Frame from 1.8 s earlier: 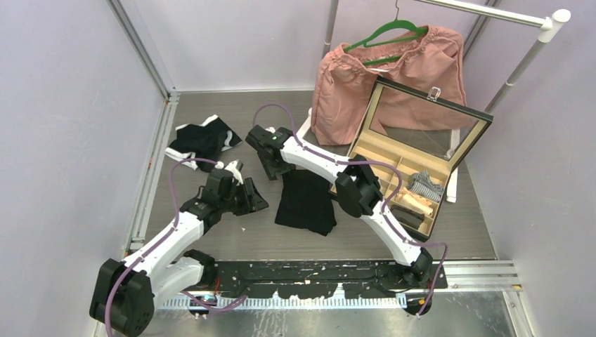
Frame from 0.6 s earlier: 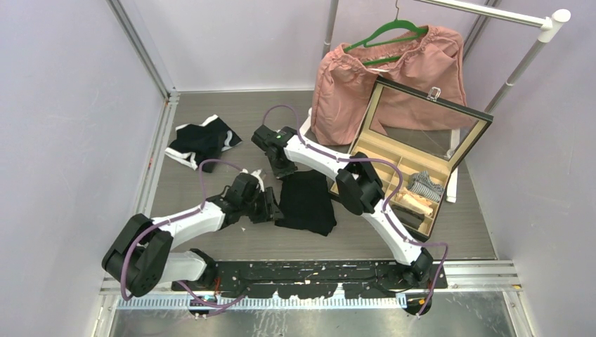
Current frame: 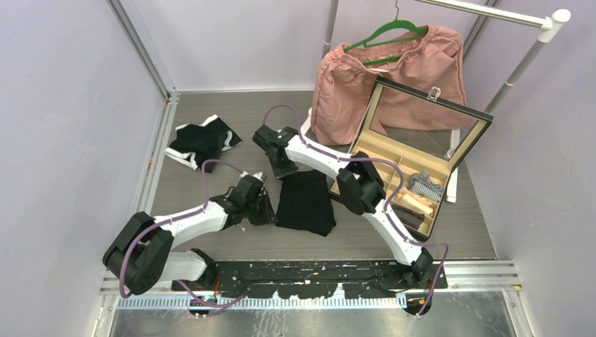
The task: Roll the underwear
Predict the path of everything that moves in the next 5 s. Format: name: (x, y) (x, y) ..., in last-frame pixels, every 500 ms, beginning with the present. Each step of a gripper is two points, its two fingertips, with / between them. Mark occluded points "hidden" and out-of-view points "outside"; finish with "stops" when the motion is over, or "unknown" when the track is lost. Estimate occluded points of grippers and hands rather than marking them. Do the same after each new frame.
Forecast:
plain black underwear: (305, 202) (298, 201) (284, 195) (286, 191) (292, 194) (299, 199) (302, 201) (303, 204) (297, 206) (291, 208) (285, 210)
robot's left gripper: (277, 221)/(277, 221) (271, 216)/(271, 216) (256, 206)/(257, 206) (269, 204)/(270, 204) (280, 207)/(281, 208) (289, 211)/(289, 211) (302, 218)/(302, 218) (303, 226)/(303, 226) (303, 226)/(303, 227) (282, 228)/(282, 228) (267, 230)/(268, 230)
robot's right gripper: (285, 180)/(285, 180) (280, 177)/(281, 177) (270, 162)/(271, 162) (279, 160)/(280, 160) (290, 158)/(291, 158) (301, 166)/(302, 167) (306, 172)/(307, 172) (310, 175)/(310, 175) (311, 178)/(312, 178) (279, 172)/(280, 172) (291, 181)/(292, 181)

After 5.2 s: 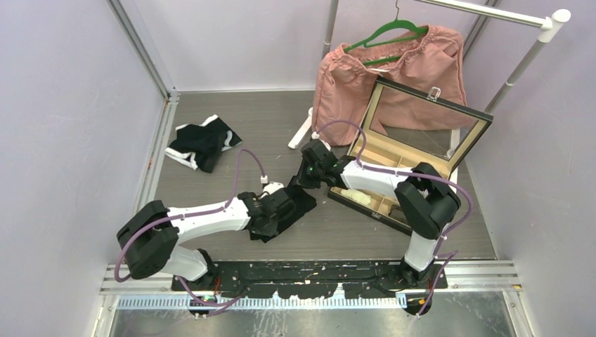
plain black underwear: (282, 211) (276, 207) (276, 201) (283, 204) (287, 200) (290, 205) stops
robot's left gripper: (268, 231)/(268, 231) (271, 228)/(271, 228) (269, 216)/(270, 216) (269, 217)/(270, 217) (267, 214)/(268, 214) (272, 223)/(273, 223) (278, 224)/(279, 224) (287, 228)/(287, 228) (283, 227)/(290, 230) (287, 221)/(289, 222) (289, 221)/(290, 221)
robot's right gripper: (295, 183)/(295, 184) (273, 171)/(273, 171) (274, 170)/(274, 170) (285, 173)/(286, 174) (285, 164)/(286, 164) (304, 184)/(304, 184) (309, 188)/(309, 188) (306, 186)/(307, 186) (306, 185)/(308, 186) (305, 184)/(309, 187) (314, 181)/(323, 184)

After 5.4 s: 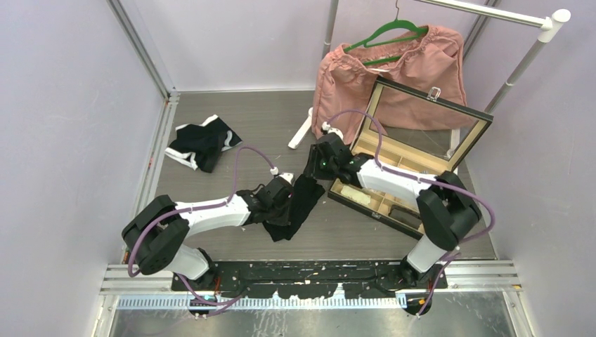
plain black underwear: (293, 207) (292, 205) (291, 203) (290, 202) (288, 200) (287, 198) (286, 197) (285, 195) (284, 194) stops
robot's left gripper: (289, 221)/(289, 221) (288, 220)/(289, 221) (280, 215)/(281, 215) (266, 197)/(266, 197) (268, 182)/(269, 182) (261, 183)/(262, 183) (258, 203)/(258, 203) (262, 181)/(263, 181) (254, 189)/(257, 188) (276, 203)/(284, 200) (274, 211)/(283, 207)
robot's right gripper: (306, 172)/(316, 173) (288, 167)/(290, 167) (297, 178)/(298, 178) (306, 200)/(307, 199) (309, 213)/(311, 213) (319, 180)/(321, 179) (309, 177)/(310, 177) (302, 198)/(303, 198) (313, 201)/(316, 200) (302, 197)/(307, 197) (298, 202)/(301, 202)

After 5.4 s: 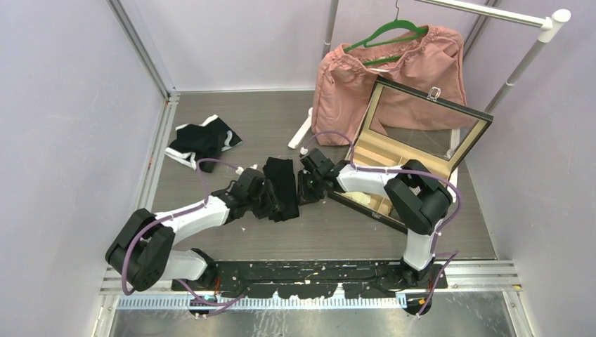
robot's left gripper: (277, 211)/(285, 208) (281, 212)/(284, 211) (282, 208)/(283, 207) (275, 207)/(276, 206) (271, 207)/(272, 207) (271, 205)/(272, 204) (271, 203)/(272, 202) (265, 202)/(273, 200) (257, 212)/(262, 210) (266, 211)/(267, 211) (275, 212)/(275, 212)
robot's right gripper: (296, 204)/(299, 204) (293, 205)/(295, 205) (293, 205)/(296, 204) (298, 202)/(302, 202) (298, 198)/(301, 198) (290, 197)/(298, 197) (289, 198)/(301, 199) (291, 199)/(303, 199) (294, 201)/(307, 201) (295, 201)/(308, 201) (279, 203)/(293, 198)

